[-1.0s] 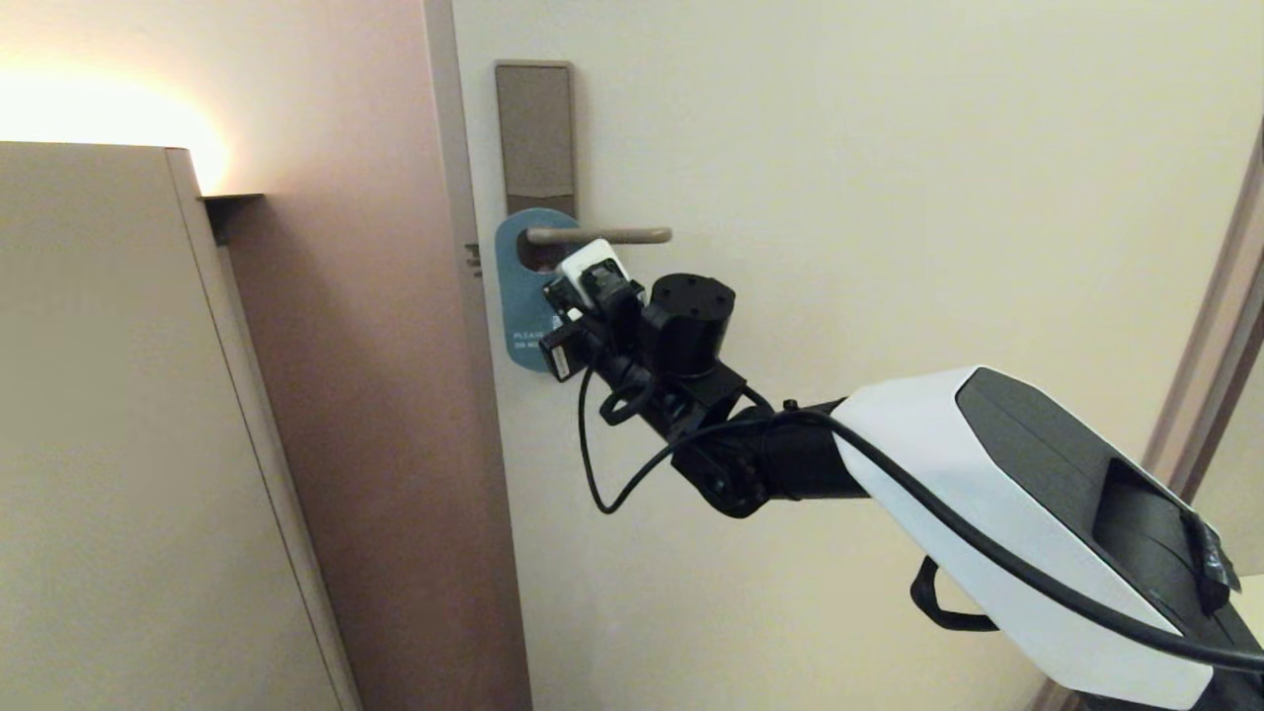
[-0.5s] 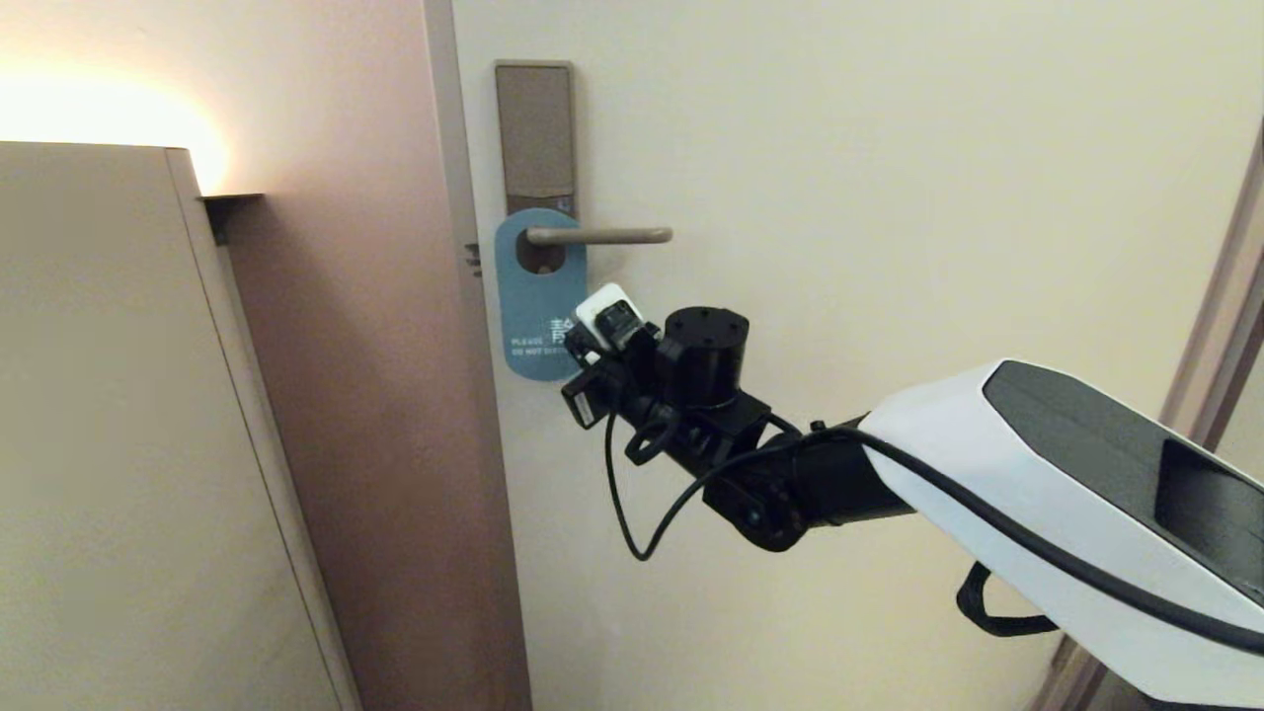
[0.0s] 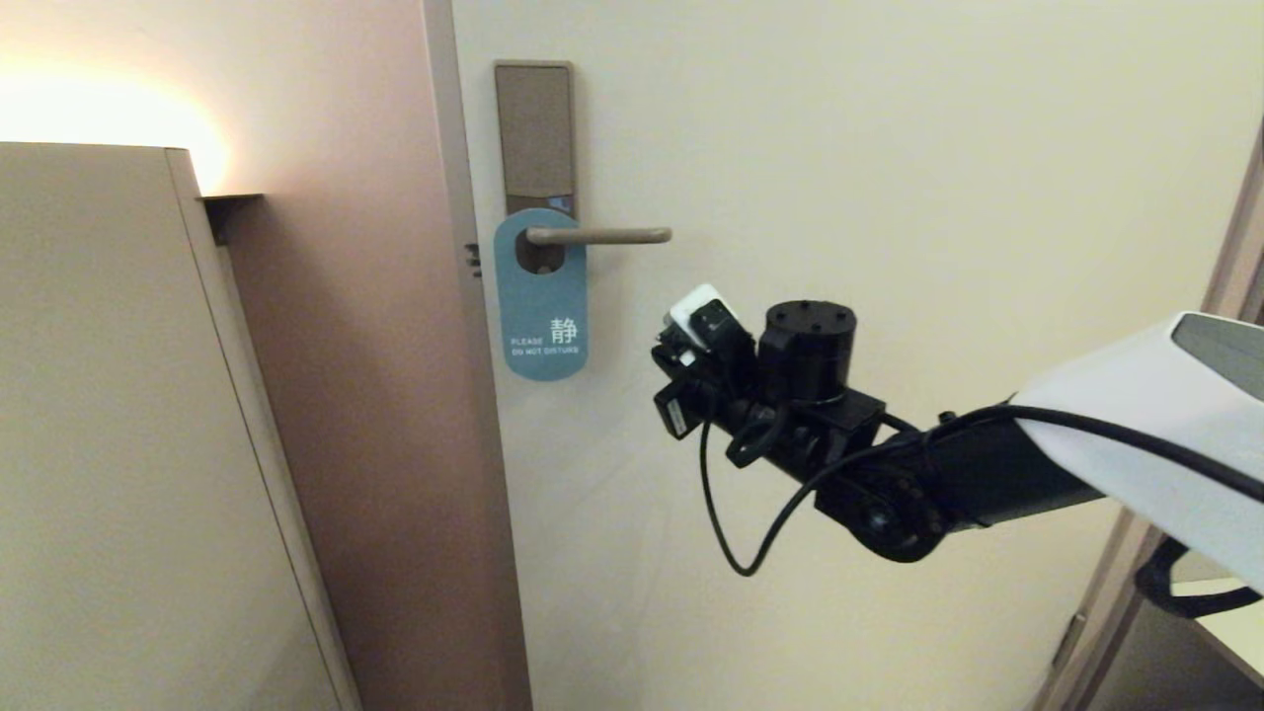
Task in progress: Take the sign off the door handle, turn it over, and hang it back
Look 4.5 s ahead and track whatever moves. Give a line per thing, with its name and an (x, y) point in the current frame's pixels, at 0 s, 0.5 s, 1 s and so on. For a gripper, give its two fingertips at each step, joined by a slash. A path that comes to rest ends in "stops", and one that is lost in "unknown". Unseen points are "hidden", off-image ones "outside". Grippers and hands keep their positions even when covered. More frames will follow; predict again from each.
robot's right gripper: (658, 347)/(659, 346) (852, 283)/(854, 282) (1103, 293)/(1106, 292) (1253, 427)/(1256, 427) outside outside outside outside stops

